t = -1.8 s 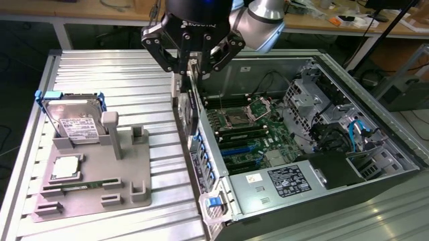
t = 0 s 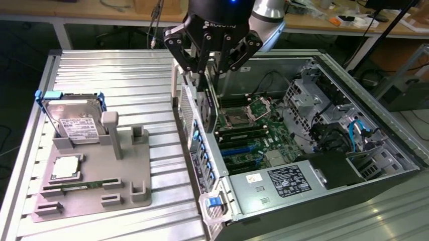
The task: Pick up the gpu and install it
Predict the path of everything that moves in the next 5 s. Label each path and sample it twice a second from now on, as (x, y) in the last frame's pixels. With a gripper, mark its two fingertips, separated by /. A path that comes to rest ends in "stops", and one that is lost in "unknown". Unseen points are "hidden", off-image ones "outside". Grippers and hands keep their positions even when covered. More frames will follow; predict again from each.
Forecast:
graphics card: (208, 98) (210, 98) (215, 98) (223, 96) (229, 96) (230, 96) (230, 96) (231, 96) (234, 95) (238, 94) (241, 94)
gripper: (210, 87)/(200, 88) (211, 87)/(201, 88) (215, 87)/(205, 87) (221, 87)/(212, 87) (230, 86)/(220, 86) (231, 86)/(222, 86) (231, 86)/(222, 86) (232, 86)/(223, 86) (234, 86)/(224, 86) (239, 85)/(230, 86) (243, 85)/(234, 85)

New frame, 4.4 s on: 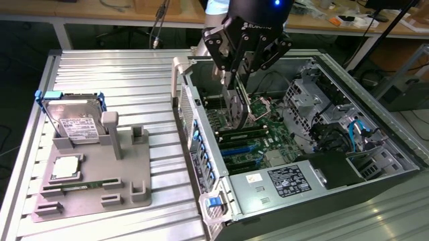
graphics card: (237, 94) (240, 94) (244, 93) (247, 93) (250, 93) (252, 92) (254, 92) (256, 92) (258, 92) (260, 91) (262, 91)
gripper: (238, 85)/(228, 86) (243, 85)/(233, 85) (247, 85)/(238, 85) (253, 84)/(244, 85) (254, 84)/(245, 85) (255, 84)/(246, 84) (259, 84)/(251, 84) stops

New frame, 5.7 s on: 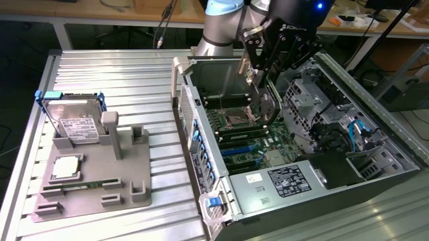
graphics card: (264, 91) (267, 91) (270, 90) (273, 90) (275, 89) (277, 89) (279, 89) stops
gripper: (267, 83)/(258, 84) (270, 83)/(261, 83) (272, 83)/(264, 83) (275, 83)/(267, 83) (278, 83)/(269, 83) (280, 82)/(272, 83) (282, 82)/(274, 82) stops

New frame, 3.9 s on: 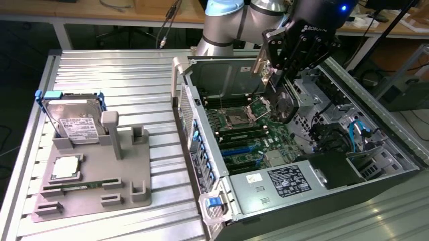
graphics card: (281, 88) (281, 88) (282, 88) (285, 88) (288, 87) stops
gripper: (284, 82)/(276, 82) (284, 82)/(276, 82) (284, 82)/(276, 82) (287, 82)/(279, 82) (291, 82)/(283, 82) (294, 81)/(286, 82) stops

